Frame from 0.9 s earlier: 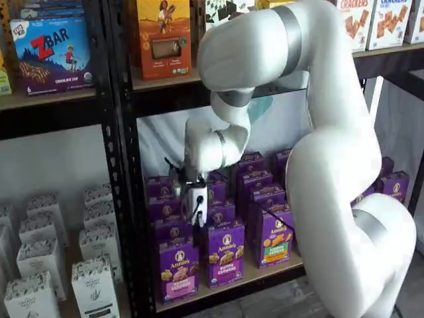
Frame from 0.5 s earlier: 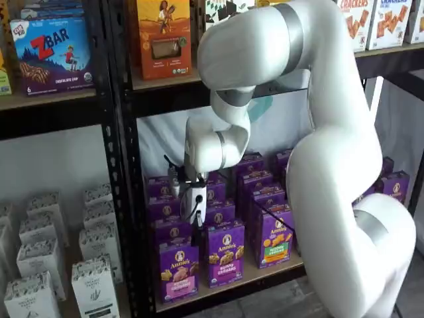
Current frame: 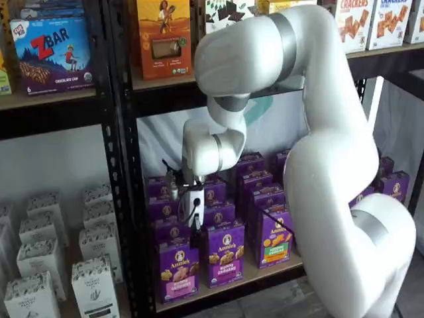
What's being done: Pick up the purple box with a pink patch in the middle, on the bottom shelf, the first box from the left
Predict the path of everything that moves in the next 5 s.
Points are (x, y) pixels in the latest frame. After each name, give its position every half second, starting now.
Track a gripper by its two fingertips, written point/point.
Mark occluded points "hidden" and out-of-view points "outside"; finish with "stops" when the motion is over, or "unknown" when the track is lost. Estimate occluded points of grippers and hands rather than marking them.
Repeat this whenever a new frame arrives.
white gripper with black fingers: (194, 248)/(189, 231) (193, 250)/(188, 233) (192, 255)/(187, 238) (192, 261)/(187, 244) (191, 266)/(185, 249) (189, 268)/(184, 251) (188, 269)/(183, 252) (187, 270)/(182, 254) (186, 268)/(184, 259) (189, 267)/(186, 258) (194, 267)/(191, 258)

